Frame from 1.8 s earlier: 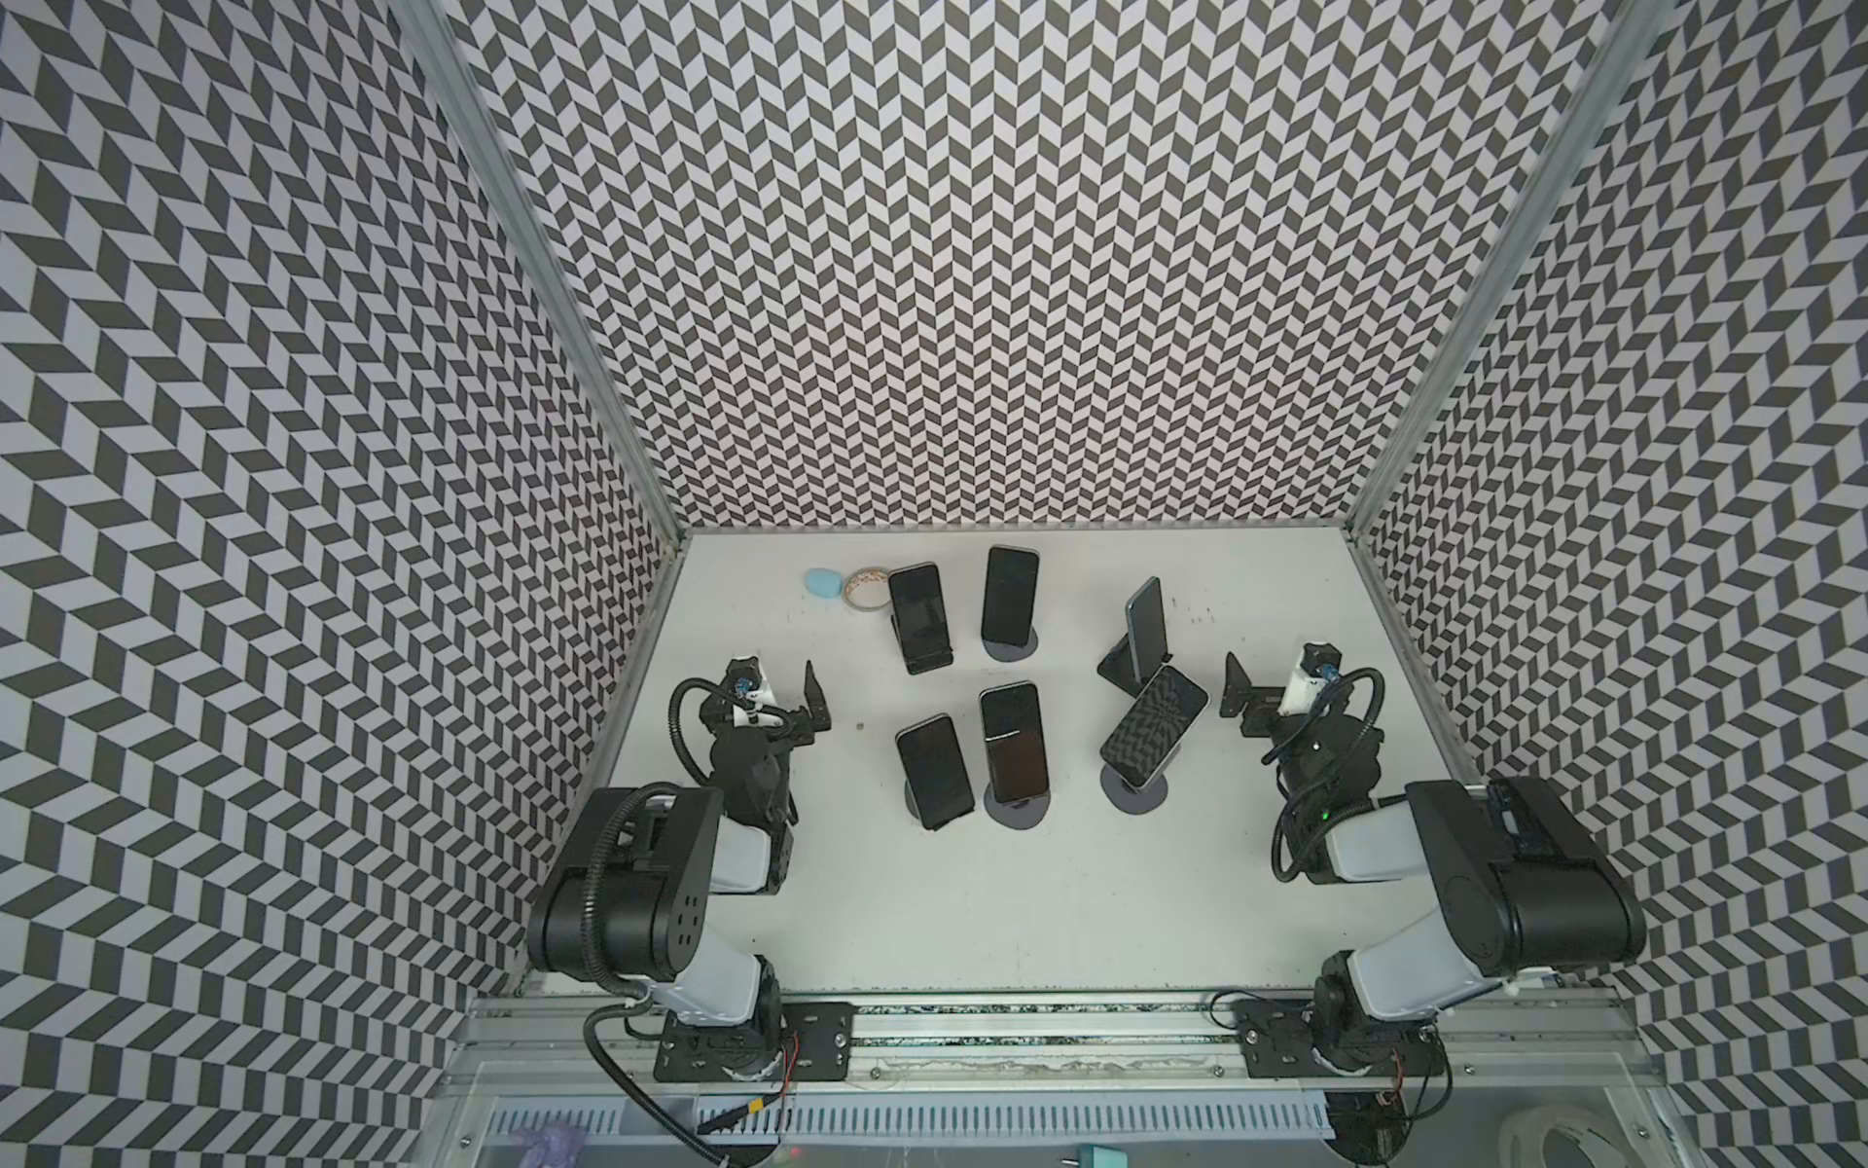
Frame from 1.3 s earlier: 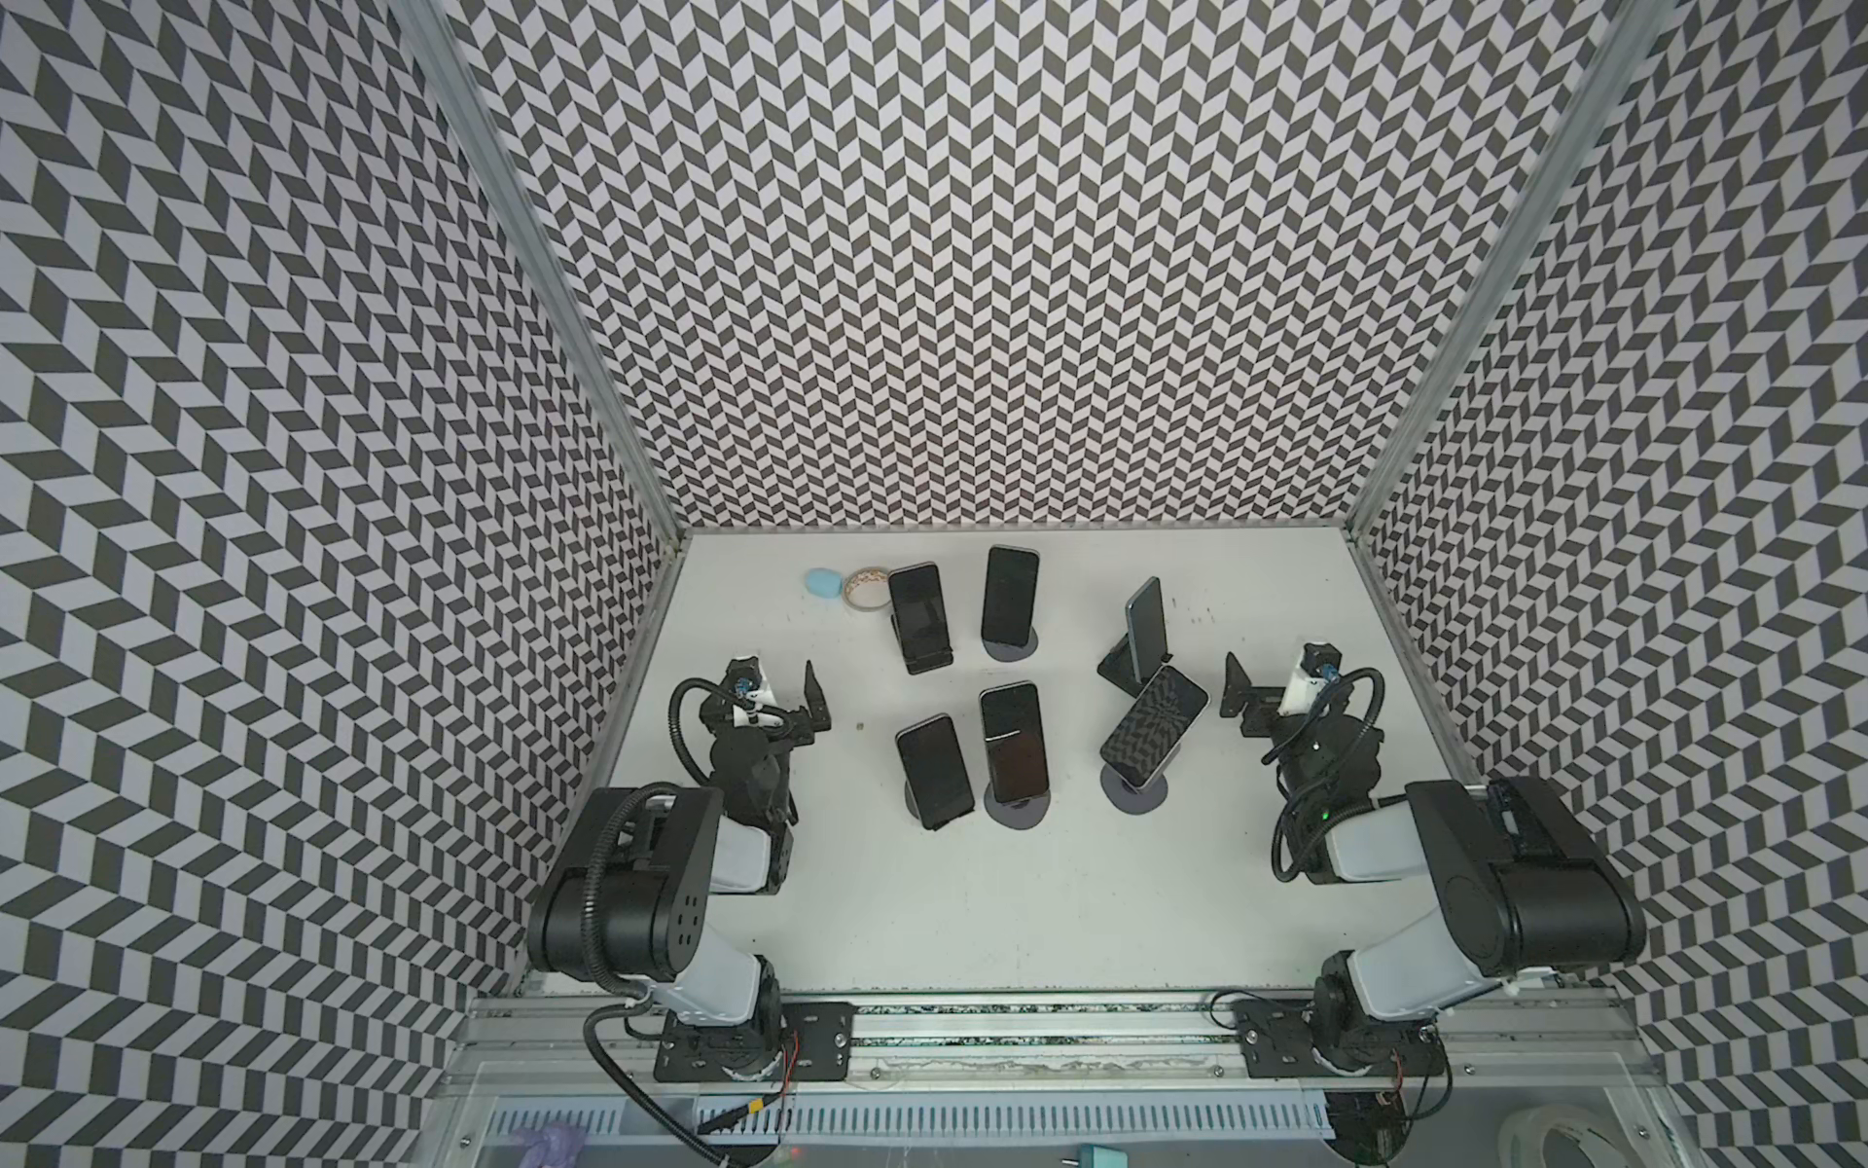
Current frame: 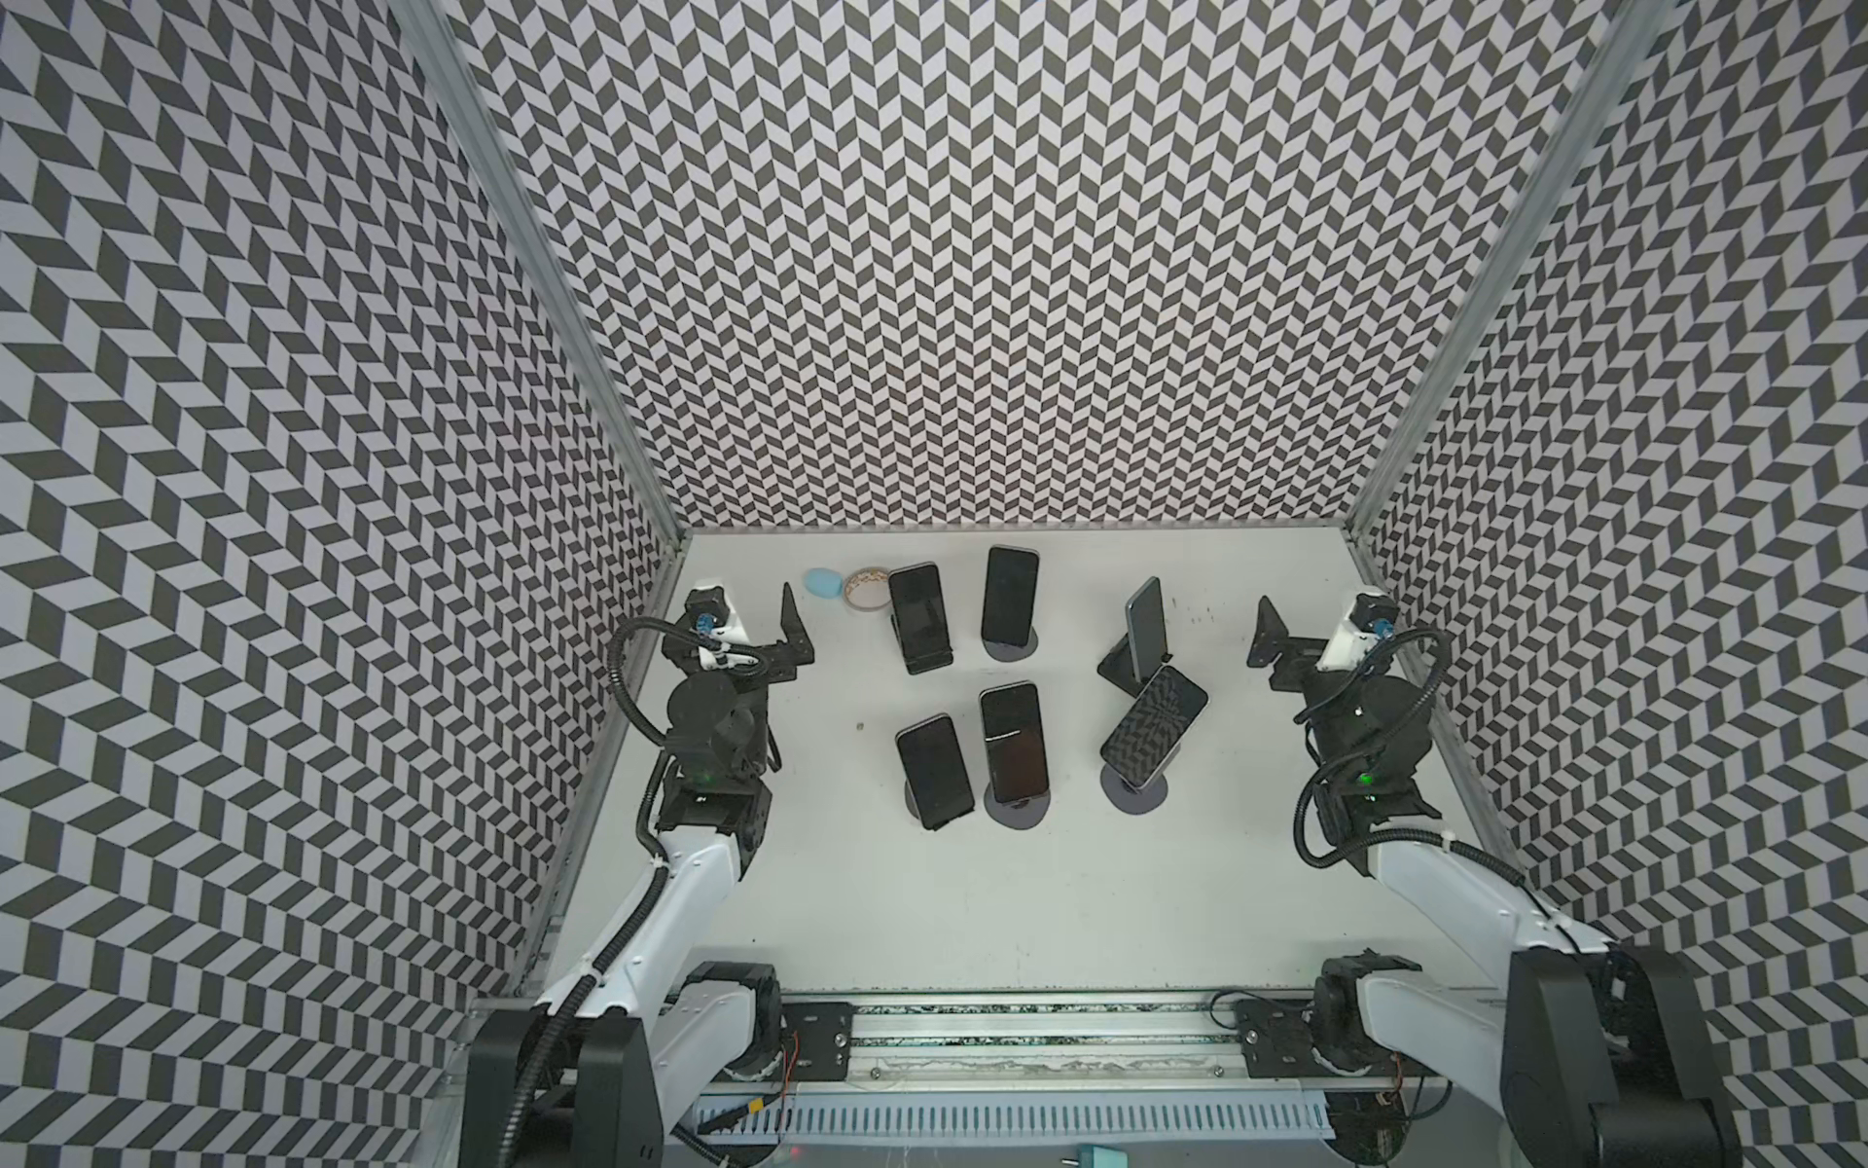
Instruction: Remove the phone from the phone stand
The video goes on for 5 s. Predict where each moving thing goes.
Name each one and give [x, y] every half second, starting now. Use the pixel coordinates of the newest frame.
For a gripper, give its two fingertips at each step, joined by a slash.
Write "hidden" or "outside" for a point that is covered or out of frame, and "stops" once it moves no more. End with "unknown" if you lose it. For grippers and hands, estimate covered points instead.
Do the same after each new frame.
left gripper: [788, 584]/[692, 593] [892, 567]/[806, 570] [1008, 606]/[933, 583] [1099, 666]/[1036, 618] [1153, 702]/[1097, 645] [1185, 710]/[1127, 660] [1197, 715]/[1138, 669] [1205, 721]/[1147, 680] stops
right gripper: [1264, 596]/[1354, 602] [1243, 583]/[1279, 635] [1243, 627]/[1265, 701] [1256, 686]/[1289, 766] [1266, 722]/[1307, 805] [1264, 739]/[1305, 818] stops

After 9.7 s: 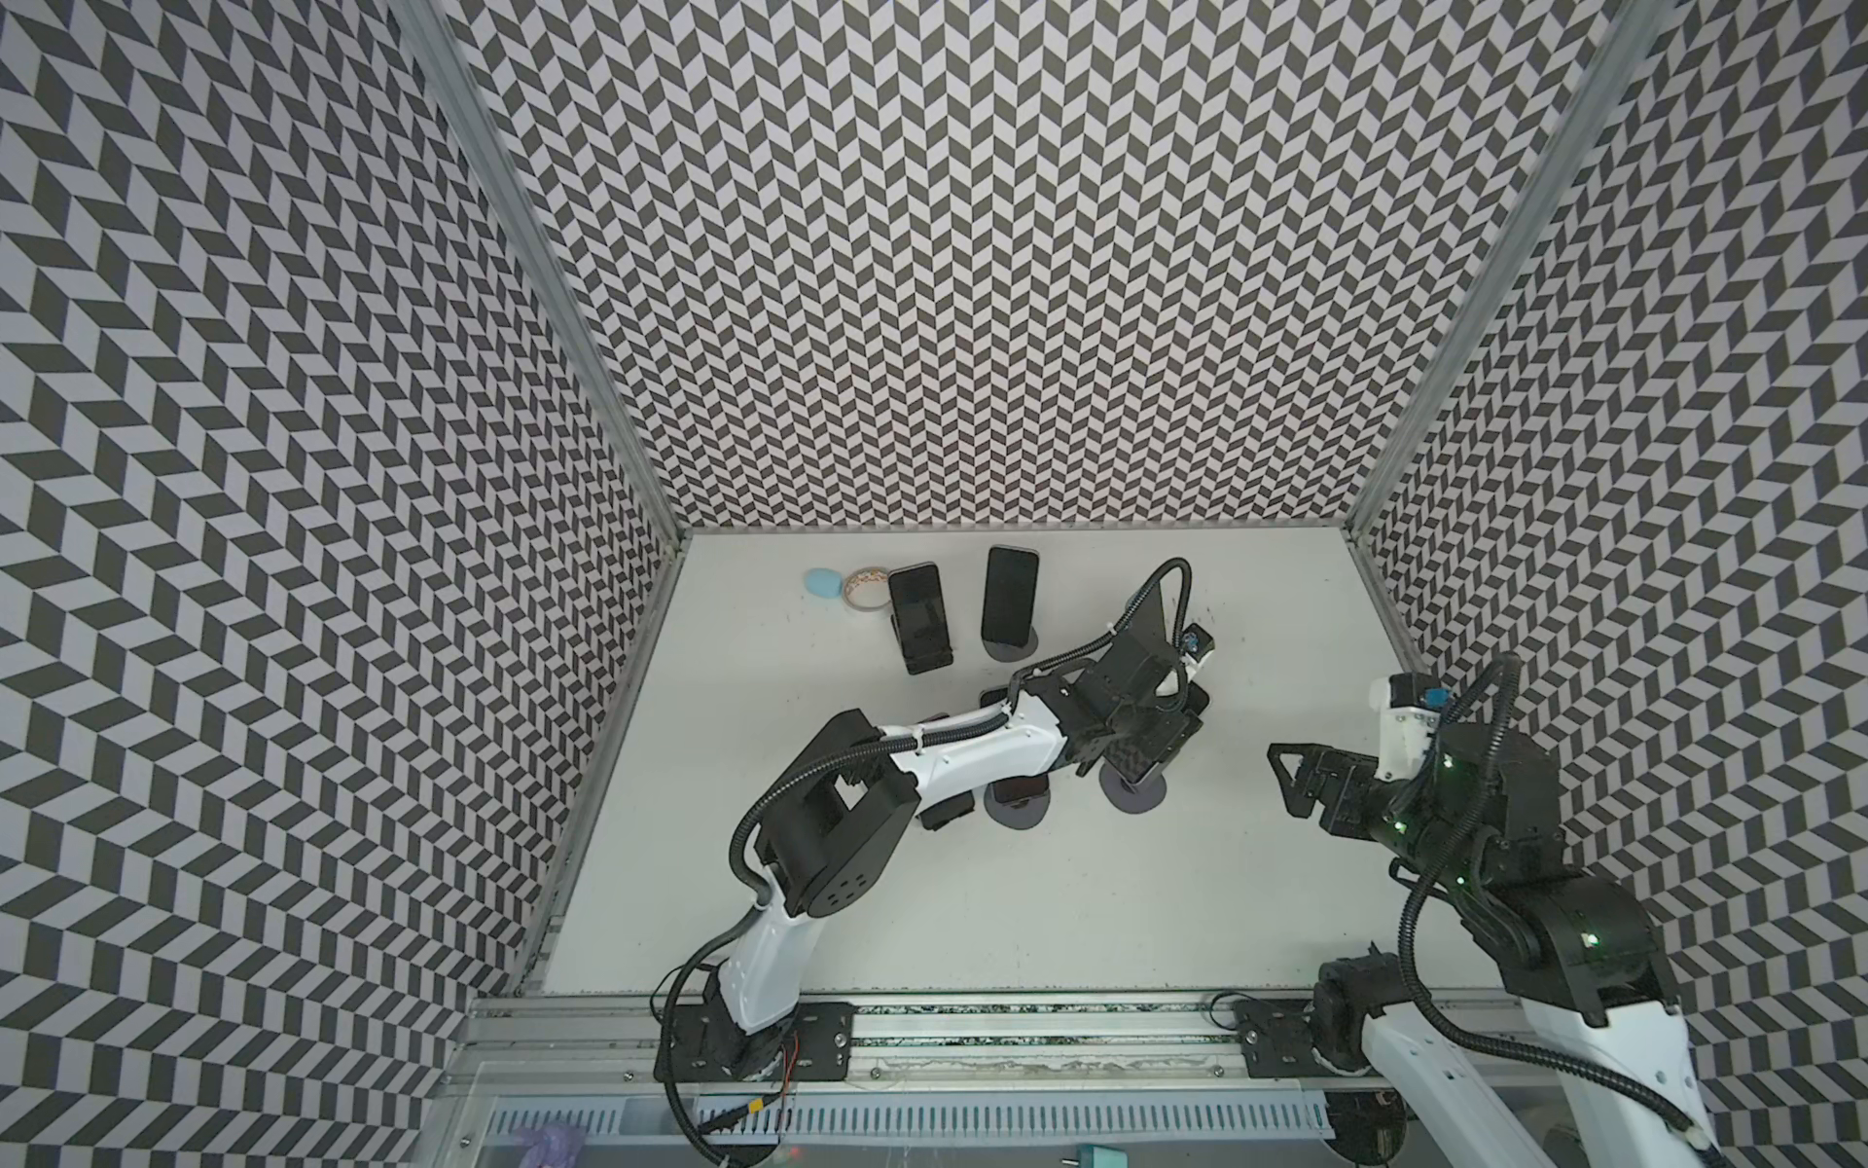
black smartphone: [1159, 724] [1161, 715] [1164, 699] [1170, 676] [1162, 658] [1130, 639] [1085, 635] [994, 645] [903, 655] [838, 686] [807, 715]
left gripper: [1200, 721]/[1156, 689] [1202, 710]/[1158, 678] [1211, 693]/[1164, 661] [1217, 670]/[1167, 638] [1209, 652]/[1159, 620] [1177, 632]/[1128, 600] [1128, 628]/[1078, 600] [1033, 633]/[980, 614] [938, 637]/[881, 627] [873, 656]/[815, 653] [838, 685]/[783, 683]
right gripper: [1270, 745]/[1296, 815] [1267, 740]/[1296, 808] [1272, 731]/[1301, 803] [1278, 711]/[1307, 787] [1281, 690]/[1316, 769] [1268, 673]/[1307, 750] [1242, 662]/[1282, 734] [1143, 678]/[1180, 743] [1044, 693]/[1078, 752] [993, 702]/[1026, 761] [977, 711]/[1018, 769]

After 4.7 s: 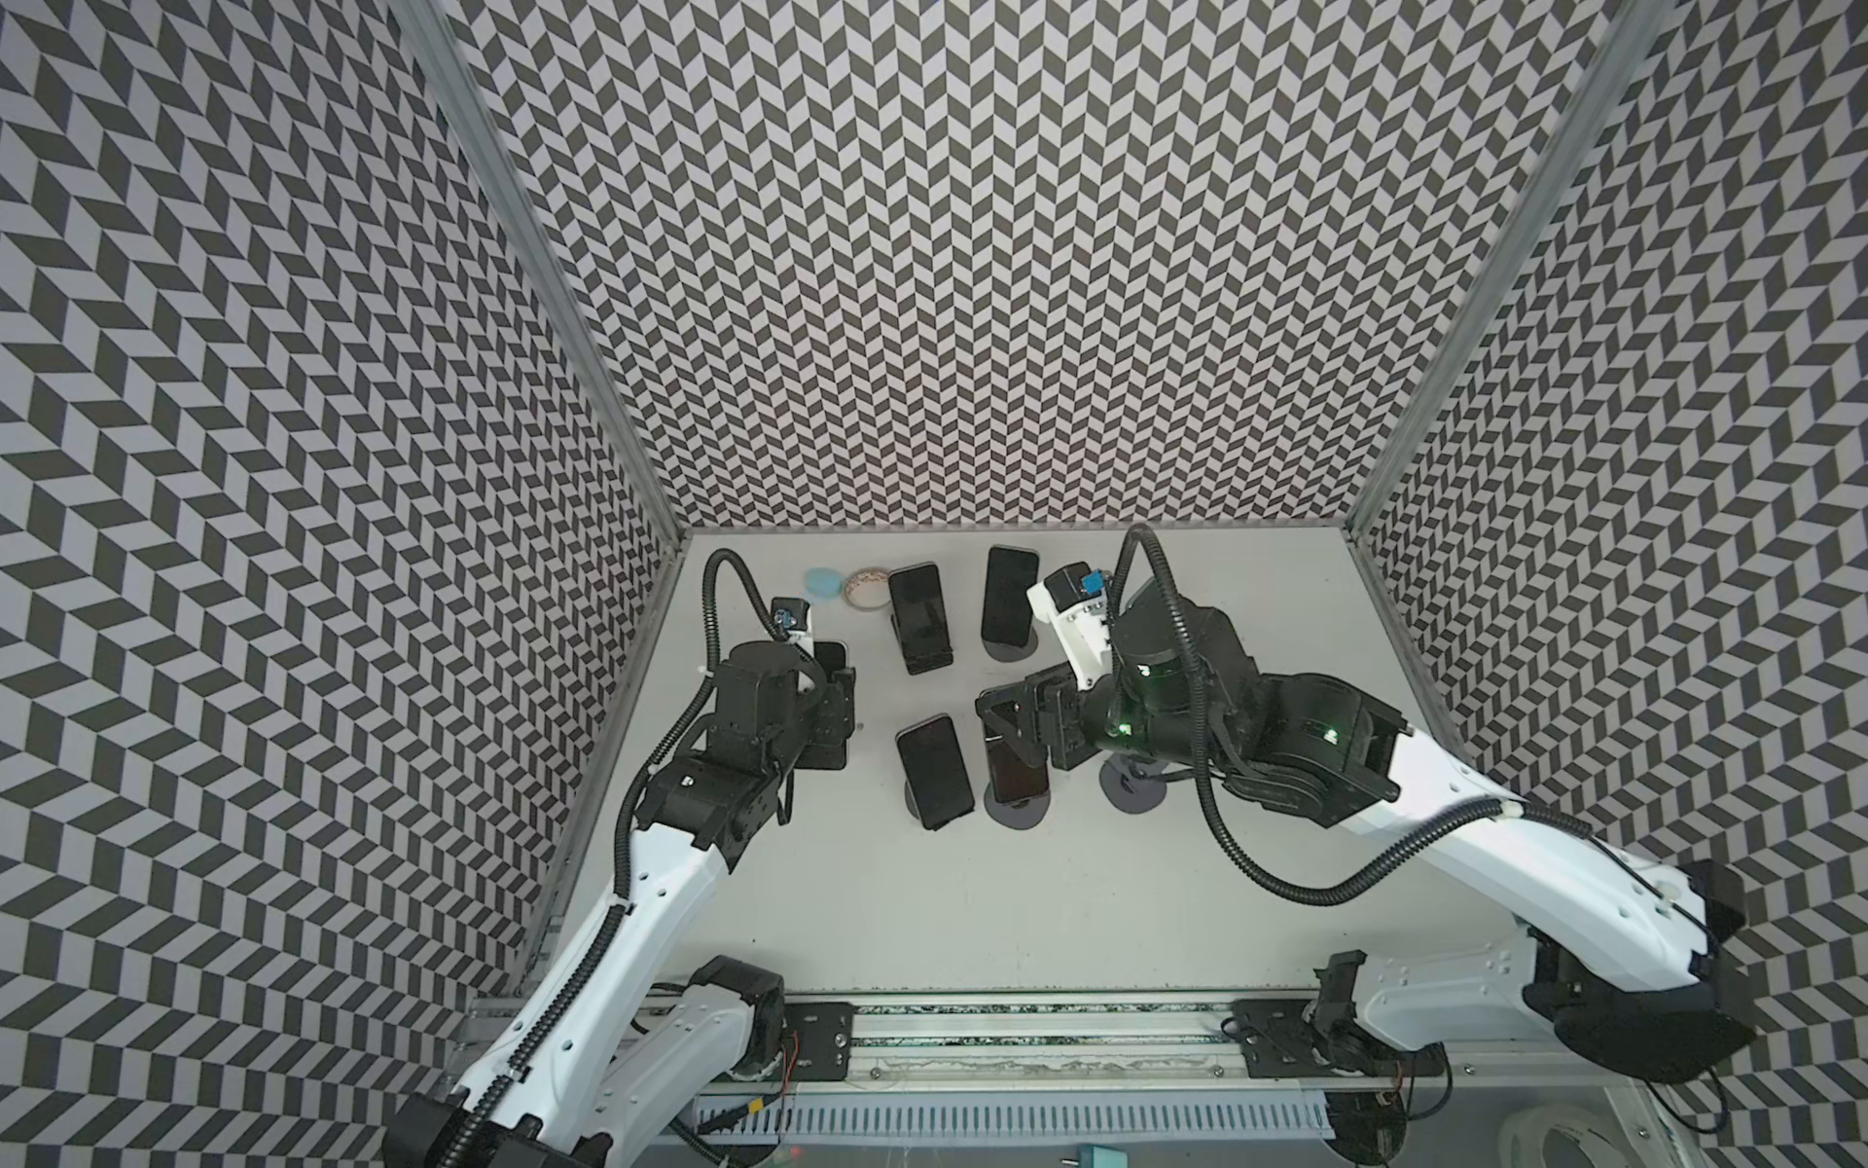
black smartphone: [820, 704] [795, 725] [773, 740] [758, 743] [755, 745] [756, 753] stops
left gripper: [852, 675]/[797, 672] [825, 693]/[772, 692] [800, 704]/[750, 704] [787, 701]/[738, 701] [789, 701]/[737, 701] [793, 707]/[740, 707] [797, 713]/[743, 713] stops

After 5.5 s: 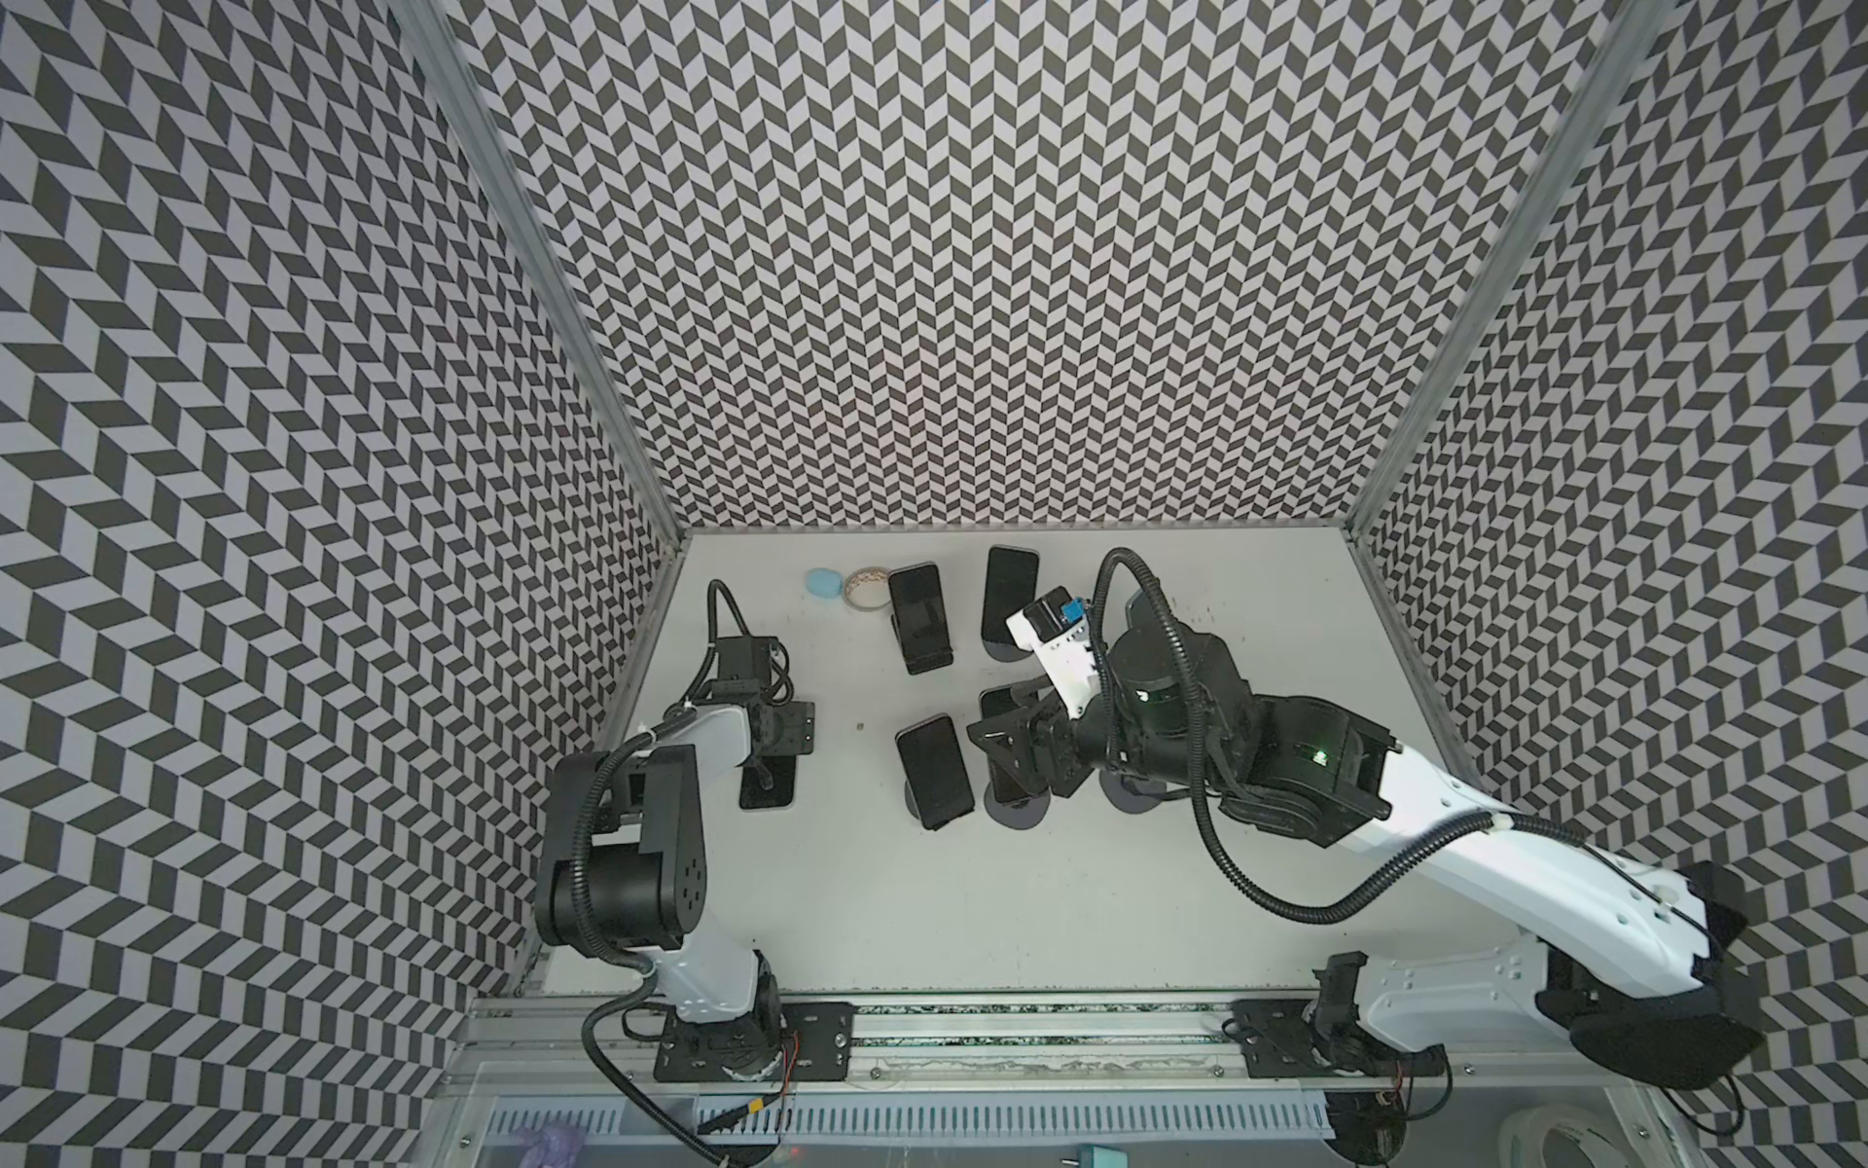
grey phone stand with round base: [1138, 765] [1138, 765] [1138, 765] [1138, 765] [1138, 765] [1138, 765] [1138, 766] [1138, 767] [1138, 768] [1178, 770] [1227, 773]
left gripper: [811, 710]/[733, 710] [797, 653]/[714, 656] [849, 578]/[760, 581] [902, 626]/[813, 611] [946, 716]/[860, 677] [970, 781]/[891, 724] [958, 792]/[880, 732] [949, 804]/[871, 742] [939, 815]/[863, 751] [949, 808]/[872, 746] [963, 796]/[885, 737]
right gripper: [969, 727]/[1019, 788] [985, 706]/[1033, 769] [1018, 672]/[1062, 745] [1061, 682]/[1096, 737] [1100, 704]/[1128, 735] [1109, 706]/[1147, 735] [1113, 716]/[1152, 746] [1118, 724]/[1158, 755] [1123, 731]/[1163, 763] [1162, 736]/[1204, 767] [1210, 740]/[1253, 770]

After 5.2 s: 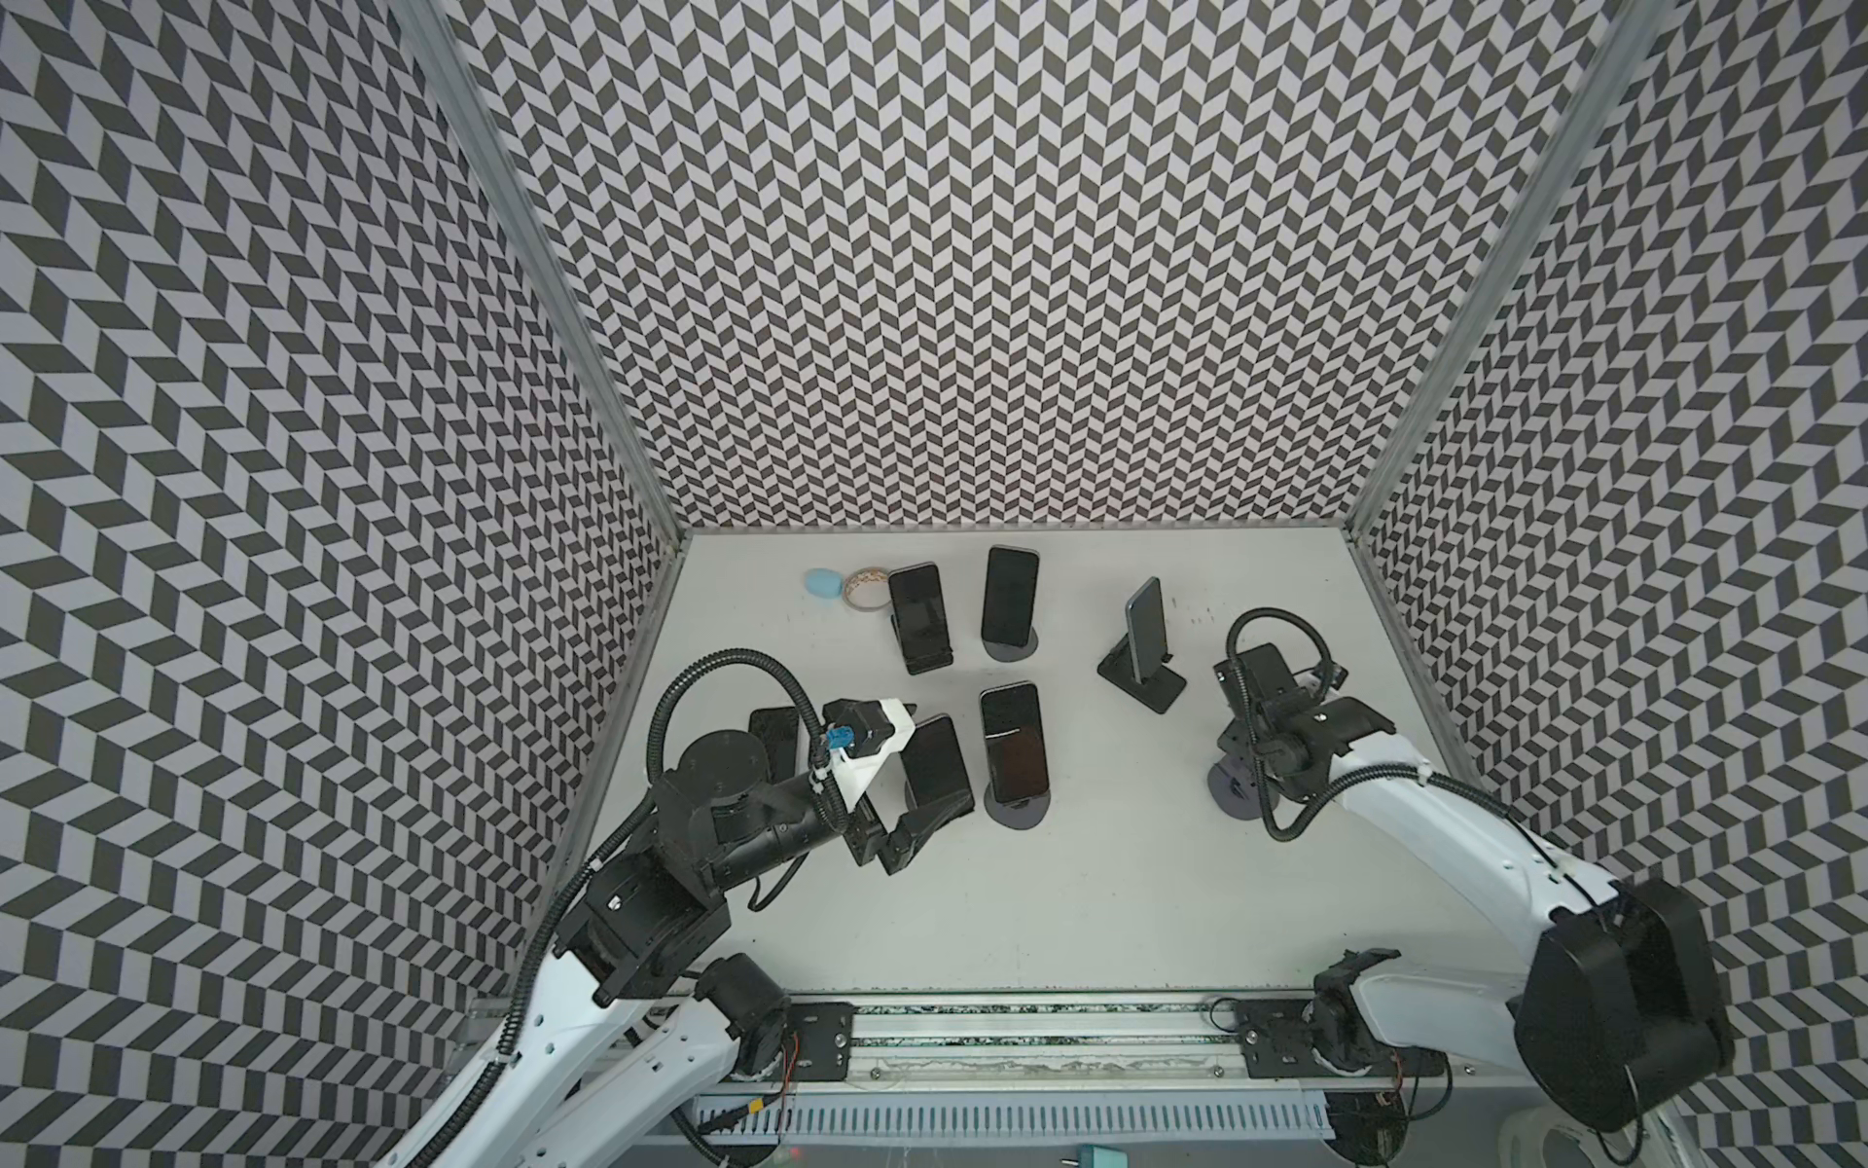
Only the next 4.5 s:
grey phone stand with round base: [1246, 774] [1352, 768] [1377, 770] stops
left gripper: [969, 791]/[890, 733] [985, 785]/[909, 723] [992, 779]/[919, 718] [995, 778]/[922, 716] [995, 780]/[922, 718] [996, 780]/[922, 718] [998, 780]/[922, 718] [1004, 776]/[928, 715] [1024, 753]/[949, 695] [1051, 707]/[978, 657]
right gripper: [1229, 742]/[1273, 771] [1332, 733]/[1375, 763] [1365, 735]/[1402, 766] [1375, 726]/[1412, 768] [1372, 710]/[1410, 768] [1381, 702]/[1419, 758] [1390, 694]/[1428, 748] [1381, 675]/[1419, 691] [1326, 627]/[1356, 617] [1241, 558]/[1252, 619]

